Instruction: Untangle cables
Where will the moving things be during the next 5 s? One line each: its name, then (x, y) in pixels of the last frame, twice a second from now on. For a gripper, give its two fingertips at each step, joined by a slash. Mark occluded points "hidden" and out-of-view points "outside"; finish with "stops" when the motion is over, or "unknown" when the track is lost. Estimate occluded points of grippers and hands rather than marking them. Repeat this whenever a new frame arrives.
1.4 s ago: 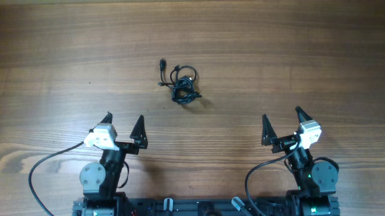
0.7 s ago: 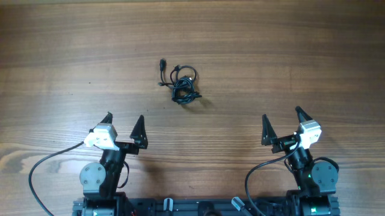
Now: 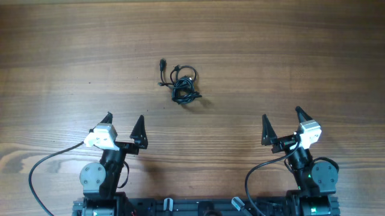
tangled black cable bundle: (182, 86) (182, 86) (182, 86) (182, 86) (182, 86) (182, 87) (181, 89) (180, 91) (180, 91) (183, 83) (185, 78)
robot's left gripper: (111, 114)/(140, 116) (111, 114)/(140, 116) (111, 114)/(140, 116) (113, 114)/(142, 117) (116, 95)/(146, 94) (147, 82)/(173, 86) (179, 87)/(197, 100) (186, 101)/(194, 107) (187, 90)/(188, 90) (181, 74)/(181, 73) (181, 70)/(181, 69)
robot's right gripper: (264, 115)/(295, 108) (264, 115)/(295, 108) (264, 115)/(295, 108) (251, 124)/(278, 111) (251, 102)/(276, 93) (248, 90)/(273, 86) (247, 93)/(271, 91) (247, 94)/(271, 92) (246, 94)/(270, 92) (234, 86)/(253, 84) (205, 81)/(218, 81)

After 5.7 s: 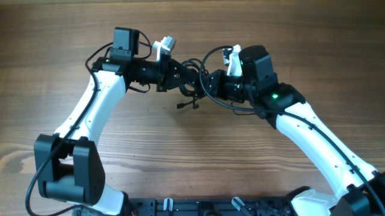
tangled black cable bundle: (193, 82) (194, 84) (197, 90) (196, 101) (194, 108) (192, 109) (192, 109) (194, 110) (193, 105) (193, 103) (191, 109)
robot's left gripper: (196, 77)/(196, 76) (192, 78)/(196, 71) (182, 85)/(189, 79) (190, 87)/(194, 86) (185, 97)/(189, 96) (164, 98)/(169, 94) (182, 102)/(187, 100) (185, 102)/(185, 102) (175, 94)/(175, 93) (171, 95)/(172, 95) (179, 100)/(179, 100)
robot's right gripper: (200, 83)/(202, 83) (202, 88)/(204, 89) (203, 91)/(205, 92) (203, 101)/(204, 100) (200, 108)/(201, 106) (200, 106)/(201, 105) (200, 106)/(201, 105) (201, 105)/(202, 104) (197, 97)/(208, 98) (195, 97)/(208, 101) (189, 103)/(200, 101)

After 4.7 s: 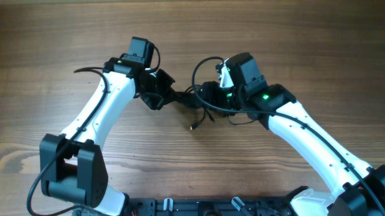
tangled black cable bundle: (194, 104) (189, 112) (187, 116) (186, 114) (185, 112) (196, 98) (187, 105) (182, 110) (183, 112) (171, 127) (166, 133)
robot's left gripper: (177, 97)/(177, 97) (174, 101)/(175, 101) (178, 101)/(178, 101) (179, 101)/(179, 101) (176, 101)/(176, 101) (175, 102)/(175, 102) (165, 106)/(165, 105) (174, 103)/(175, 103) (152, 115)/(176, 99) (134, 100)/(156, 88) (117, 104)/(137, 86)
robot's right gripper: (191, 99)/(203, 104) (191, 104)/(200, 98) (180, 121)/(184, 117) (180, 118)/(183, 114) (180, 113)/(180, 113) (203, 83)/(203, 83) (268, 44)/(268, 44) (232, 84)/(239, 85) (231, 86)/(240, 88) (229, 88)/(239, 90) (187, 116)/(199, 109)

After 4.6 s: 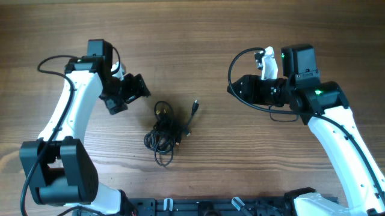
tangled black cable bundle: (167, 132) (166, 133) (165, 134) (163, 134) (176, 113) (186, 109) (186, 110) (188, 108) (202, 96) (191, 105) (205, 104)
robot's left gripper: (129, 106)/(150, 94) (111, 106)/(129, 86) (109, 109)/(127, 88) (109, 110)/(127, 89) (111, 110)/(129, 91) (148, 94)/(167, 85) (160, 102)/(176, 101) (166, 105)/(170, 105) (173, 102)/(173, 102) (169, 103)/(170, 103) (188, 97)/(188, 97)
robot's right gripper: (229, 89)/(239, 90) (176, 125)/(186, 116) (158, 141)/(163, 127) (159, 134)/(161, 130) (179, 105)/(180, 105) (192, 100)/(193, 100) (190, 103)/(191, 102) (187, 103)/(187, 103) (214, 81)/(215, 81) (272, 68)/(272, 68) (220, 86)/(230, 84)

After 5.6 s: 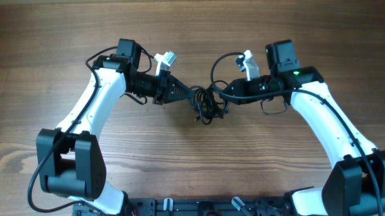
tangled black cable bundle: (210, 102) (212, 99) (221, 94) (237, 94) (217, 106) (208, 116) (206, 117) (206, 117) (203, 114) (195, 105) (198, 108)
robot's left gripper: (193, 94)/(193, 94) (193, 94)/(193, 94) (185, 99)/(185, 99) (156, 104)/(156, 104) (156, 100)/(156, 100) (182, 92)/(182, 92) (163, 82)/(163, 82) (173, 85)/(173, 85) (173, 85)/(173, 85) (182, 90)/(189, 88) (201, 103)/(202, 103)
robot's right gripper: (221, 95)/(227, 94) (226, 95)/(226, 95) (253, 85)/(254, 85) (275, 85)/(275, 85) (225, 101)/(234, 98) (217, 103)/(232, 100) (210, 103)/(214, 100) (209, 106)/(217, 101) (204, 105)/(205, 105) (205, 94)/(205, 94) (204, 96)/(204, 95)

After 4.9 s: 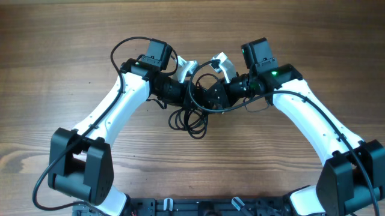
tangled black cable bundle: (196, 108) (204, 108) (200, 98) (193, 104) (198, 110) (201, 131) (202, 136) (201, 137) (199, 137) (195, 123) (186, 97)
robot's left gripper: (200, 103)/(203, 103) (201, 101)/(201, 101) (186, 77)/(187, 76) (159, 94)/(159, 93) (160, 118)/(160, 117) (147, 124)/(164, 105) (156, 117)/(174, 114) (184, 137)/(199, 141) (178, 142)/(191, 145) (187, 142)/(187, 142) (183, 101)/(183, 101)
robot's right gripper: (204, 96)/(204, 96) (216, 85)/(216, 85) (227, 99)/(227, 100) (226, 100)/(226, 100) (234, 92)/(235, 92) (240, 90)/(253, 92) (237, 89)/(255, 91) (237, 90)/(255, 92) (237, 90)/(255, 92) (236, 90)/(254, 92) (210, 91)/(223, 92)

